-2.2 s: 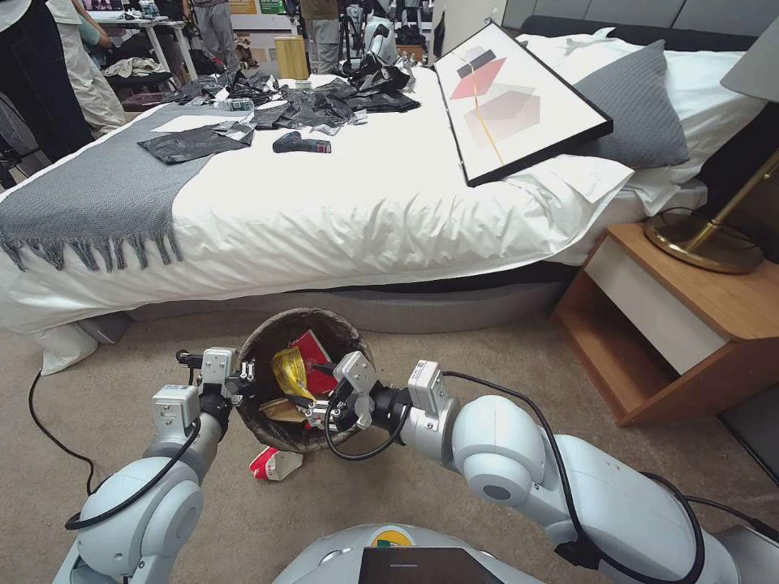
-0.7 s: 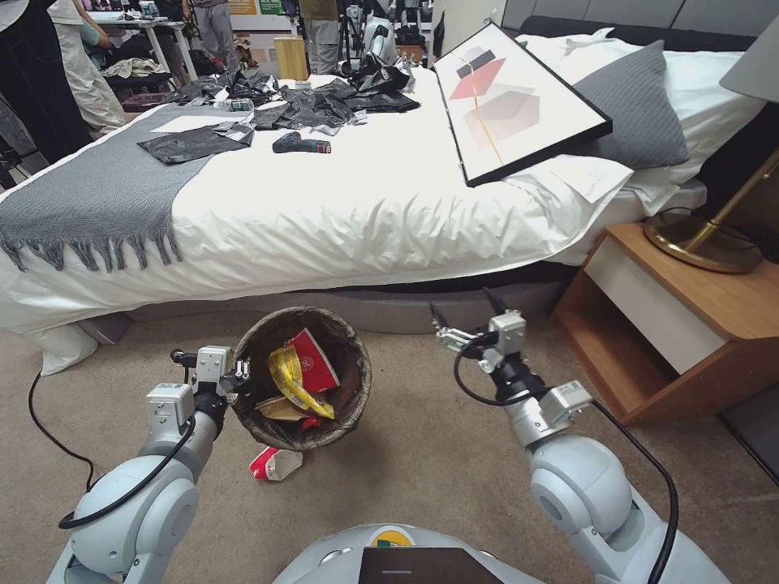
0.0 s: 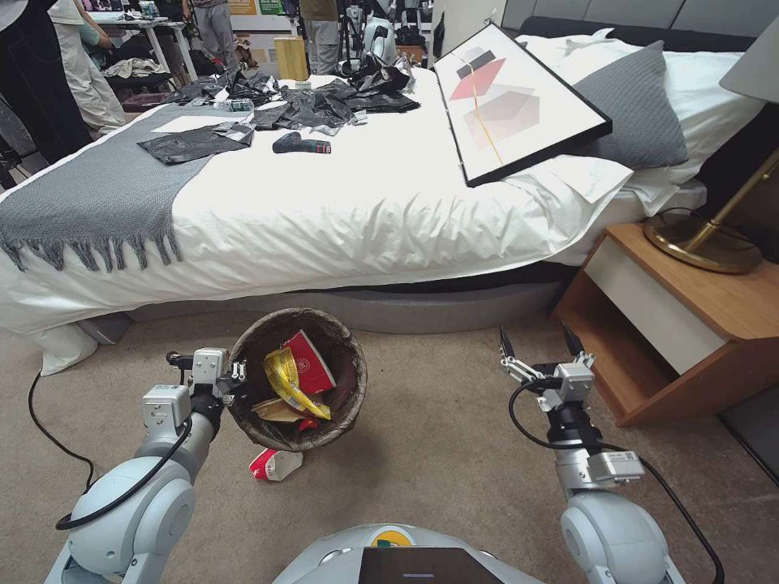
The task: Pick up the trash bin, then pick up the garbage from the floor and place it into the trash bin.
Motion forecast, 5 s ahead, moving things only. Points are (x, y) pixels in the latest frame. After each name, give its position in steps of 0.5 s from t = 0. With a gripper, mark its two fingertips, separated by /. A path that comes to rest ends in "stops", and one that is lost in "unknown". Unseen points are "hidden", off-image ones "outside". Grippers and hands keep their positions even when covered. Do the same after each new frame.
round trash bin with dark liner: (297, 381) (293, 383) (293, 383) (293, 384) (294, 384) (295, 382) (294, 379) (291, 376) (287, 373) stops
red and white paper carton: (276, 462) (276, 462) (298, 450) (337, 434) (365, 428) (391, 427) (418, 430) (440, 435) (455, 439) stops
yellow banana peel: (290, 383) (286, 386) (286, 387) (286, 387) (287, 386) (287, 384) (287, 383) (283, 380) (279, 377) stops
flattened red paper cup: (308, 363) (304, 366) (304, 367) (304, 367) (305, 367) (305, 365) (304, 362) (301, 359) (297, 356) stops
brown paper scrap: (278, 411) (274, 414) (274, 415) (274, 416) (275, 415) (274, 413) (273, 411) (271, 408) (267, 405) stops
robot's left gripper: (246, 345)/(248, 345) (241, 349)/(243, 349) (241, 350)/(242, 350) (241, 351)/(243, 351) (241, 350)/(243, 350) (240, 348)/(242, 348) (240, 347)/(242, 347) (239, 345)/(240, 345) (230, 343)/(232, 343) (221, 341)/(223, 341) (223, 340)/(225, 340)
robot's right gripper: (560, 322)/(502, 327) (569, 333)/(511, 335) (567, 333)/(509, 335) (562, 331)/(506, 334) (556, 330)/(501, 334) (549, 328)/(494, 332) (546, 327)/(492, 331) (537, 320)/(483, 326) (502, 325)/(457, 339) (481, 352)/(446, 372) (477, 389)/(447, 411)

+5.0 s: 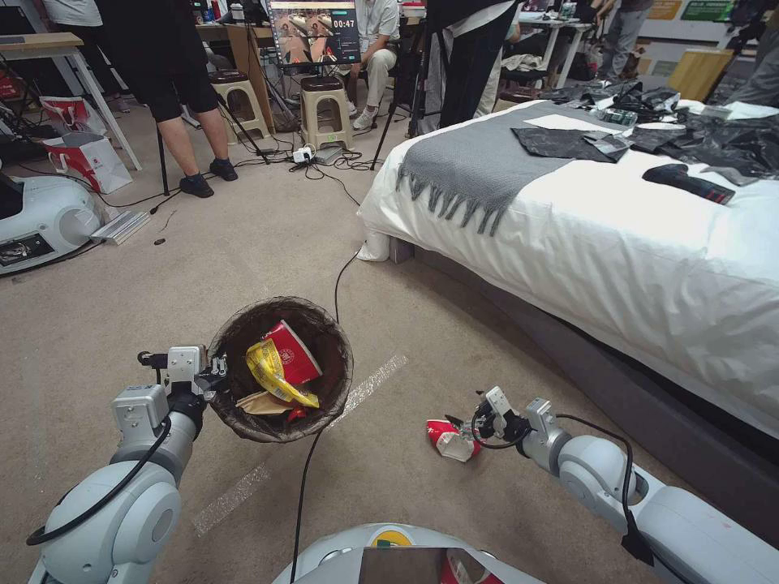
red and white paper carton: (455, 439) (455, 439) (455, 439) (455, 439) (456, 439) (459, 438) (461, 436) (456, 377) (450, 295) (382, 273) (299, 321)
robot's left gripper: (223, 340)/(225, 340) (229, 340)/(231, 340) (230, 342)/(232, 342) (230, 346)/(232, 346) (230, 347)/(232, 346) (229, 345)/(231, 345) (229, 344)/(231, 344) (230, 344)/(232, 344) (232, 344)/(234, 344) (236, 343)/(238, 343) (239, 341)/(240, 341)
robot's right gripper: (477, 389)/(447, 411) (475, 416)/(446, 437) (468, 426)/(438, 445) (474, 431)/(445, 447) (469, 432)/(444, 445) (459, 436)/(449, 442) (453, 434)/(453, 434) (452, 377)/(452, 377) (447, 287)/(447, 287) (382, 269)/(381, 269) (301, 319)/(300, 319)

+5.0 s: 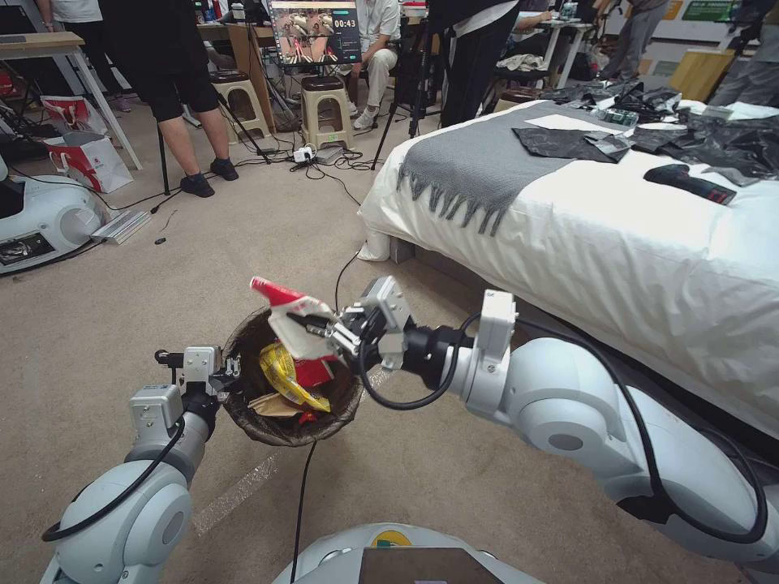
round trash bin with dark liner: (293, 374) (293, 372) (293, 373) (293, 375) (292, 374) (289, 373) (288, 372) (287, 370) (285, 367) (281, 365) (278, 363)
red and white paper carton: (299, 321) (288, 369) (305, 378) (321, 387) (321, 387) (318, 385) (318, 384) (318, 382) (316, 379) (312, 377) (309, 376)
yellow banana peel: (287, 377) (286, 376) (283, 373) (279, 370) (276, 369) (272, 367) (272, 366) (271, 365) (269, 362) (266, 361) (262, 360)
flattened red paper cup: (304, 356) (303, 354) (301, 355) (300, 355) (296, 354) (292, 352) (292, 352) (291, 350) (289, 348) (286, 345) (283, 344)
brown paper scrap: (275, 406) (275, 405) (276, 406) (276, 407) (274, 407) (271, 404) (271, 404) (270, 403) (268, 400) (266, 398) (262, 397)
robot's left gripper: (239, 341)/(240, 341) (239, 341)/(241, 341) (239, 342)/(241, 342) (239, 343)/(241, 343) (235, 342)/(237, 342) (232, 341)/(234, 341) (230, 342)/(232, 342) (230, 341)/(231, 341) (229, 337)/(231, 337) (224, 335)/(225, 335) (220, 335)/(222, 334)
robot's right gripper: (301, 319)/(300, 319) (288, 362)/(282, 370) (306, 348)/(277, 383) (340, 303)/(298, 346) (468, 243)/(419, 263) (549, 312)/(493, 317) (574, 342)/(514, 344) (573, 341)/(512, 342) (559, 338)/(501, 341) (548, 336)/(493, 338) (543, 332)/(488, 333)

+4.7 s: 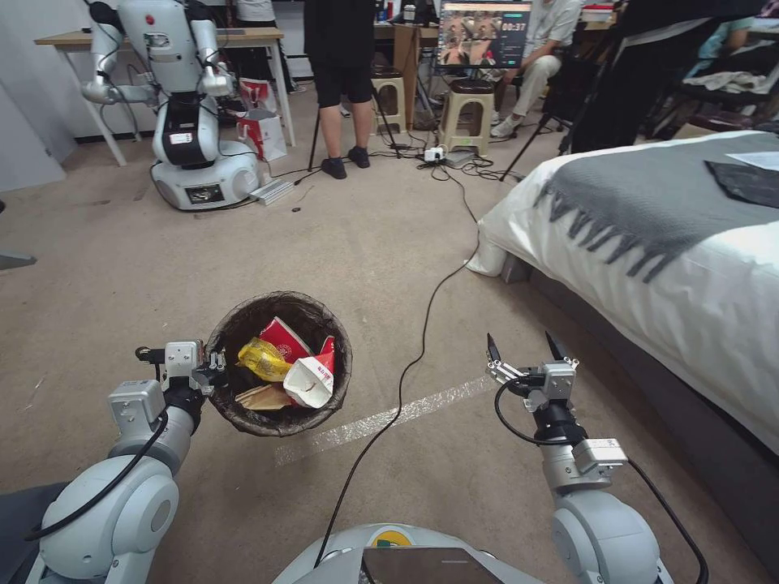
round trash bin with dark liner: (279, 364) (278, 363) (282, 366) (294, 380) (291, 396) (286, 412) (281, 417) (279, 418) (277, 417) (273, 417) (269, 417)
red and white paper carton: (310, 376) (308, 376) (312, 379) (324, 393) (320, 402) (314, 415) (304, 416) (301, 416) (299, 415) (294, 413) (290, 411)
yellow banana peel: (264, 360) (262, 360) (266, 363) (280, 378) (278, 399) (273, 419) (267, 426) (265, 428) stops
flattened red paper cup: (284, 344) (282, 345) (286, 348) (298, 361) (293, 381) (285, 400) (277, 405) stops
brown paper scrap: (264, 398) (262, 397) (266, 401) (279, 414) (282, 431) (281, 447) (274, 452) (272, 453) (270, 452) (266, 450) (262, 449)
robot's left gripper: (222, 335)/(223, 335) (220, 335)/(222, 335) (221, 336)/(223, 336) (242, 346)/(243, 346) (241, 371)/(242, 371) (238, 394)/(239, 393) (232, 404)/(234, 403) (233, 404)/(235, 403) (228, 402)/(242, 399) (206, 397)/(252, 387) (203, 377)/(255, 368)
robot's right gripper: (545, 334)/(490, 336) (542, 332)/(488, 333) (544, 332)/(490, 333) (542, 332)/(488, 332) (523, 326)/(471, 328) (522, 327)/(470, 328) (521, 327)/(470, 327) (519, 330)/(469, 330) stops

